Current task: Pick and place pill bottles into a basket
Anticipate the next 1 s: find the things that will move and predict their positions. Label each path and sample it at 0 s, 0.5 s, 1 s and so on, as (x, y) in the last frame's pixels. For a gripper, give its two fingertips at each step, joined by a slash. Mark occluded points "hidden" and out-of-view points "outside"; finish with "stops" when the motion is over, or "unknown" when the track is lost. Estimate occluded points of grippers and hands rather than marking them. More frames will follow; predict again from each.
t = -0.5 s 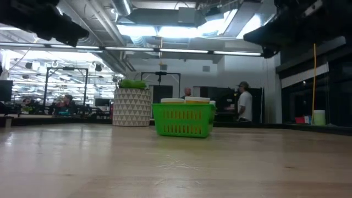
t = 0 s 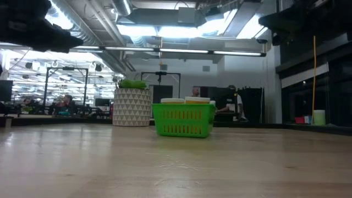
robot's right gripper: (258, 22)/(258, 22) (273, 35)/(273, 35) (278, 39)/(278, 39)

